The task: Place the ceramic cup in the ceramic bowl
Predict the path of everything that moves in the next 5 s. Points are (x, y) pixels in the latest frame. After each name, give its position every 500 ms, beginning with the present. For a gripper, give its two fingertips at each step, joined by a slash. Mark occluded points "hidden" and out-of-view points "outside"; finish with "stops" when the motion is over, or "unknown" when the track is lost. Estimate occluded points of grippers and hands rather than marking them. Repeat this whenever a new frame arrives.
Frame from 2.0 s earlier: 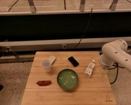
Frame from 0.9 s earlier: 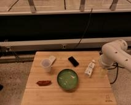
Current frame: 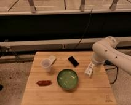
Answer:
robot's right gripper: (96, 73)/(91, 58) (92, 71)/(87, 57) (87, 69)/(80, 55) (80, 67)/(72, 55) (75, 66)/(67, 54) (72, 65)/(62, 54) (69, 63)/(58, 54) (64, 62)/(54, 54) (62, 63)/(51, 55) (60, 63)/(49, 56) (58, 65)/(47, 58)

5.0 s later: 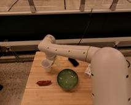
translucent white cup: (47, 65) (47, 65) (47, 65) (47, 65) (47, 65) (48, 64) (50, 64) (52, 64) (54, 64) (58, 65) (60, 65)
robot's right gripper: (58, 65)/(47, 58) (57, 66)/(46, 60) (57, 66)/(45, 61) (57, 67)/(45, 61) (57, 67)/(46, 62) (54, 66)/(48, 63) (52, 64)/(51, 64) (55, 63)/(54, 63) (57, 63)/(56, 63) (61, 65)/(60, 64) (63, 66)/(62, 66)

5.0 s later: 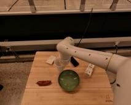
translucent white cup: (60, 65) (62, 67) (64, 69) (66, 71) (66, 72) (67, 72) (67, 73) stops
robot's right gripper: (63, 66)/(62, 66) (66, 68)/(65, 67) (68, 70)/(67, 69) (71, 73)/(70, 72) (71, 74)/(70, 73) (71, 74)/(70, 73) (72, 74)/(70, 73) (73, 75)/(68, 72) (73, 75)/(69, 72) (74, 76)/(69, 72) (74, 76)/(69, 71)

